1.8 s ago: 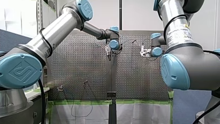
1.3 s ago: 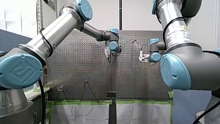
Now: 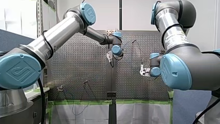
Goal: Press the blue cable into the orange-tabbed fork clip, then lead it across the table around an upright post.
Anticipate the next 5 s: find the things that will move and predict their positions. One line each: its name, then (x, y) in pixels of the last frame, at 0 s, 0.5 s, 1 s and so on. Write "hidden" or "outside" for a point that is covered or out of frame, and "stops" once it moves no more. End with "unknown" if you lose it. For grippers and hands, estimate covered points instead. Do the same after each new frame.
blue cable: (103, 74) (105, 72) (106, 70) (109, 68) (110, 66) stops
robot's left gripper: (121, 54) (121, 54) (121, 54) (121, 54) (121, 54) (120, 55) (119, 52) (121, 51) (122, 50) (126, 43) (130, 42)
robot's right gripper: (150, 72) (154, 79) (160, 85) (164, 89) (165, 92) stops

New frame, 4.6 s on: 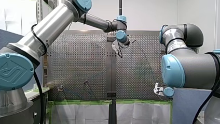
robot's left gripper: (127, 42) (131, 41) (132, 37) (131, 38) (131, 38) (131, 37) (129, 39) (124, 32) (117, 26) (114, 19) (111, 14)

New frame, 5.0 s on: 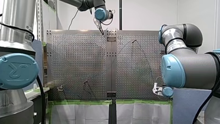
robot's left gripper: (111, 14) (110, 21) (108, 29) (104, 41) (100, 50) (95, 56) (92, 65) (90, 74) (92, 71) stops

